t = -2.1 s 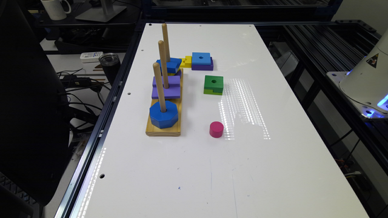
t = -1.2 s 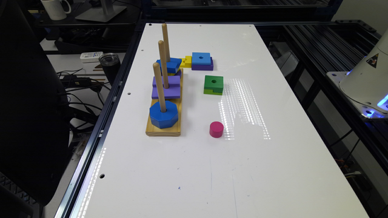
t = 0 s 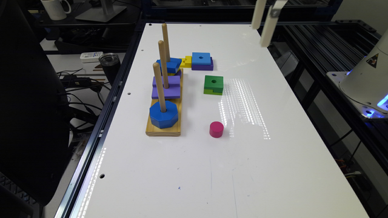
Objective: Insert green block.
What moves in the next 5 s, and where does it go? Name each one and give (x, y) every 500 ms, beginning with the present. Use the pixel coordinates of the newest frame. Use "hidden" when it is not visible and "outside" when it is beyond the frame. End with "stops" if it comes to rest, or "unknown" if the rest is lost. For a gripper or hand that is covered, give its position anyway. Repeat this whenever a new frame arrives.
gripper: (252, 35) (229, 53) (216, 62) (215, 63) (215, 63) (216, 67) (213, 76) (211, 86) stops

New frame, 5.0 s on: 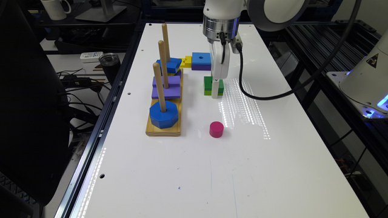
green square block: (214, 86) (214, 86) (214, 86) (214, 86) (213, 79) (215, 66) (218, 50) (221, 33) (223, 19) (223, 14) (223, 13)
gripper: (210, 87) (210, 87) (210, 87) (210, 86) (210, 81) (211, 67) (214, 51) (218, 35) (219, 23) (219, 18) (219, 17)

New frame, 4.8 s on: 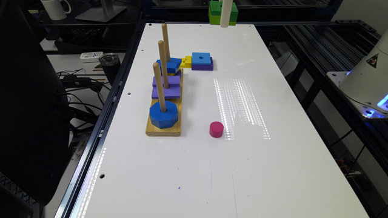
green square block: (223, 13) (224, 14) (224, 14) (222, 16) (217, 20) (208, 26) (194, 34) (179, 43) (172, 47) (167, 50) (166, 51)
gripper: (219, 17) (219, 18) (220, 18) (219, 19) (216, 23) (204, 30) (190, 38) (177, 45) (168, 51) (165, 52) (165, 52)

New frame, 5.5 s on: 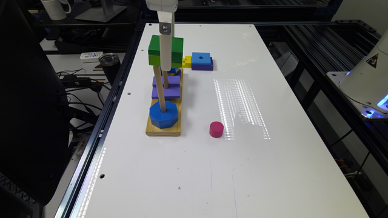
green square block: (166, 51) (166, 51) (166, 51) (164, 51) (163, 51) (161, 51) (160, 55) (159, 57) stops
gripper: (165, 53) (165, 53) (165, 53) (164, 53) (164, 52) (161, 52) (160, 57) (159, 59) (159, 59) stops

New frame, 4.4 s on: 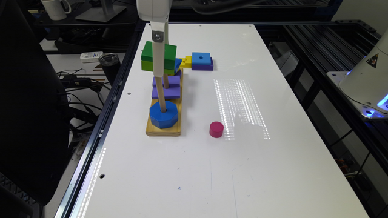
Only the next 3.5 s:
green square block: (159, 58) (158, 58) (156, 61) (155, 68) (160, 90) (163, 107) stops
gripper: (159, 59) (157, 59) (155, 63) (155, 65) (139, 63) (134, 67) stops

